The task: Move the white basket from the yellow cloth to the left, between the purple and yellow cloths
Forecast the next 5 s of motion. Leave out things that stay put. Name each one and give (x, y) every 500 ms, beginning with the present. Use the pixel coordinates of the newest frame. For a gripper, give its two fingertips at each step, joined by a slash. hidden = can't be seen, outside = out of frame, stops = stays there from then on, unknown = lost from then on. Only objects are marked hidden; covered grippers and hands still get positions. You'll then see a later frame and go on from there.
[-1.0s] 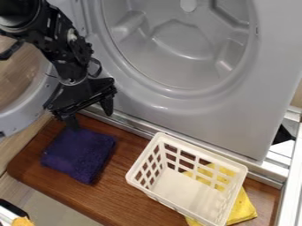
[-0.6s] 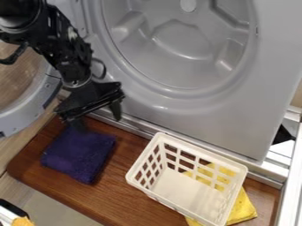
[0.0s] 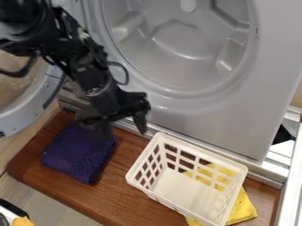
white plastic basket: (187, 180) (187, 180) (187, 180) (189, 178) (194, 171) (172, 163) (143, 140) (139, 148) (135, 154) (131, 157) (130, 158)
yellow cloth: (215, 198) (215, 198) (215, 198) (215, 198) (215, 198) (199, 197) (195, 197) stops
black robot gripper: (107, 141)/(143, 133) (118, 163)/(154, 157) (127, 170)/(160, 167) (136, 166)/(155, 171) (142, 166)/(154, 171) (123, 152)/(134, 157) (98, 127)/(107, 134) (96, 134)/(105, 141) (92, 139)/(108, 145) (84, 139)/(114, 145) (86, 134)/(115, 139)

